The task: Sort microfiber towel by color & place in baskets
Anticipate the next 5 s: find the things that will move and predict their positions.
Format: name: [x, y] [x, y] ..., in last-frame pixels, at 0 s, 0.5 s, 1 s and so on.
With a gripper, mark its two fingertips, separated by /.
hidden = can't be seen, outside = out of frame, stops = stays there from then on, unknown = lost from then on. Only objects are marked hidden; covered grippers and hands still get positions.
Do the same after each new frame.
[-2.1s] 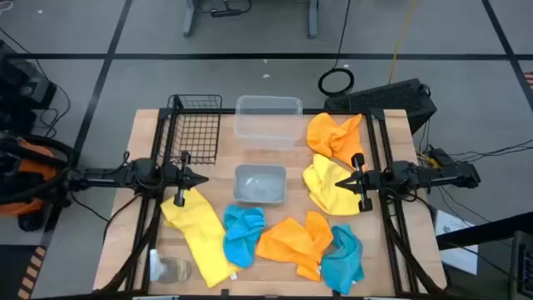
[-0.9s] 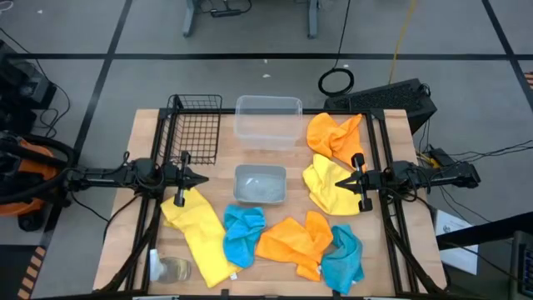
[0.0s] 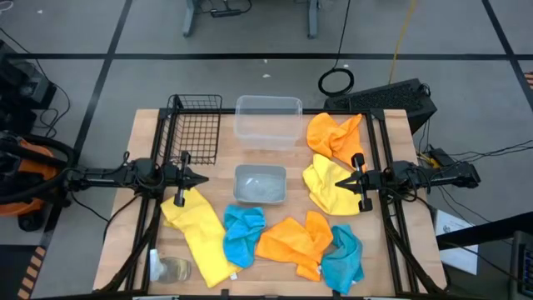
robot's left gripper: [209, 180]/[209, 180] [209, 180]/[209, 180] [209, 180]/[209, 180] [209, 180]/[209, 180] [208, 180]/[208, 180] [208, 180]/[208, 180] [208, 180]/[208, 180] [208, 179]/[208, 179] [209, 178]/[209, 178] [206, 174]/[206, 174] [196, 168]/[196, 168]
robot's right gripper: [335, 184]/[335, 184] [335, 184]/[335, 184] [335, 184]/[335, 184] [335, 184]/[335, 184] [335, 184]/[335, 184] [335, 180]/[335, 180] [343, 173]/[343, 173] [350, 163]/[350, 163] [349, 150]/[349, 150] [337, 157]/[337, 157] [336, 158]/[336, 158]

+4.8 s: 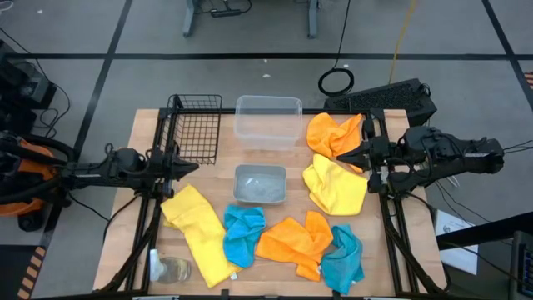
crumpled yellow towel: [335, 186] [335, 186] [335, 186] [335, 186] [335, 186] [335, 186] [335, 186] [335, 186] [335, 186] [330, 184] [324, 184]
robot's left gripper: [199, 166]/[199, 166] [192, 165]/[192, 165] [186, 142]/[186, 142] [207, 147]/[207, 147] [226, 160]/[226, 160] [234, 164]/[234, 164] [235, 163]/[235, 163] [236, 170]/[236, 170] [235, 174]/[235, 174] stops
robot's right gripper: [336, 158]/[336, 158] [336, 159]/[336, 159] [335, 162]/[335, 162] [328, 173]/[328, 173] [325, 199]/[327, 190] [324, 202]/[325, 184] [329, 199]/[328, 180] [331, 201]/[331, 184] [330, 201]/[332, 185] [325, 194]/[326, 191] [316, 193]/[316, 193]

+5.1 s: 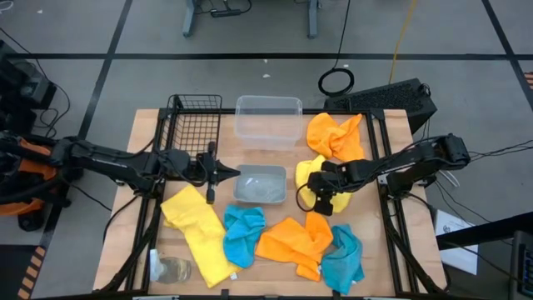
crumpled yellow towel: [322, 184] [308, 185] [297, 174] [285, 175] [272, 179] [260, 182] [261, 191] [263, 187] [262, 182] [257, 185] [257, 185]
robot's left gripper: [241, 173]/[241, 173] [251, 175]/[251, 178] [260, 171]/[259, 185] [265, 171]/[266, 186] [267, 187]/[264, 201] [267, 176]/[267, 190] [267, 186]/[267, 187] [267, 185]/[267, 185] [267, 183]/[267, 183] [267, 187]/[267, 187] [266, 189]/[266, 189]
robot's right gripper: [315, 193]/[315, 193] [308, 181]/[308, 181] [303, 169]/[303, 169] [289, 181]/[289, 181] [265, 184]/[265, 184] [259, 174]/[260, 171] [276, 189]/[281, 175] [270, 207]/[278, 188] [263, 195]/[274, 178] [253, 197]/[261, 179] [256, 186]/[258, 183]

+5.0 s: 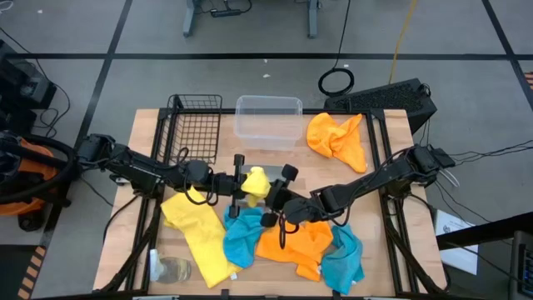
crumpled yellow towel: [257, 185] [264, 186] [272, 193] [272, 196] [275, 195] [275, 196] [277, 195] [275, 195] [274, 196] [281, 181] [280, 161]
robot's left gripper: [266, 189]/[266, 189] [265, 179]/[264, 196] [251, 181]/[248, 204] [265, 183]/[262, 203] [276, 182]/[274, 201] [274, 193]/[274, 195] [274, 192]/[273, 193] [273, 192]/[273, 193] [273, 193]/[272, 198] [259, 180]/[256, 198] [239, 164]/[240, 182]
robot's right gripper: [256, 186]/[258, 183] [268, 185]/[268, 185] [275, 195]/[275, 194] [274, 193]/[274, 193] [274, 191]/[274, 190] [273, 195]/[275, 186] [284, 206]/[291, 188] [268, 208]/[276, 189] [271, 194]/[272, 191] [282, 179]/[282, 178] [276, 156]/[277, 155]

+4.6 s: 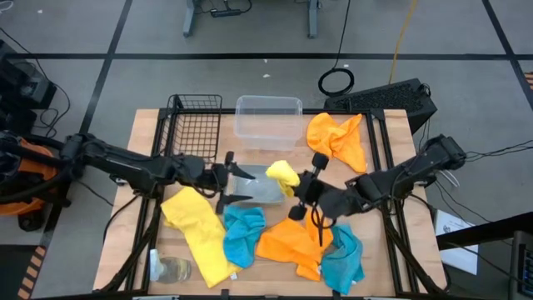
crumpled yellow towel: [283, 177] [280, 157] [276, 137] [271, 118] [274, 110] [276, 117] [277, 120] [276, 125] [275, 131] stops
robot's left gripper: [254, 179]/[251, 198] [237, 163]/[238, 181] [232, 156]/[236, 173] [231, 147]/[236, 163] [231, 146]/[237, 162] [232, 146]/[237, 162] [232, 146]/[237, 162] [232, 146]/[237, 162] [232, 146]/[237, 162] [232, 148]/[237, 164] [229, 171]/[231, 187]
robot's right gripper: [282, 173]/[283, 172] [275, 156]/[276, 154] [276, 136]/[277, 135] [271, 112]/[271, 110] [272, 110]/[273, 109] [274, 114]/[276, 112] [275, 119]/[280, 112] [278, 120]/[285, 108] [284, 117]/[291, 105] [287, 148]/[289, 138] [293, 186]/[294, 178]

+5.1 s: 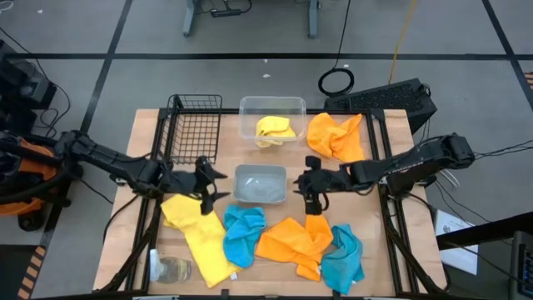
long yellow towel: [201, 234] [201, 234] [200, 232] [198, 228] [196, 225] [198, 219] [205, 212] [213, 207] [218, 205] [222, 203] [243, 196]
robot's left gripper: [228, 179]/[230, 195] [217, 209]/[219, 225] [208, 218]/[210, 234] [205, 221]/[208, 235] [202, 224]/[202, 225] [196, 211]/[196, 211] [196, 197]/[196, 197] [202, 195]/[202, 196] [218, 203]/[218, 204] [229, 209]/[228, 212] [226, 191]/[228, 209]
robot's right gripper: [293, 191]/[293, 184] [293, 204]/[293, 197] [295, 214]/[295, 206] [295, 215]/[296, 208] [293, 214]/[293, 207] [270, 219]/[270, 211] [242, 214]/[241, 205] [220, 218]/[219, 192] [217, 205]/[217, 182] [219, 198]/[219, 197] [239, 187]/[239, 186]

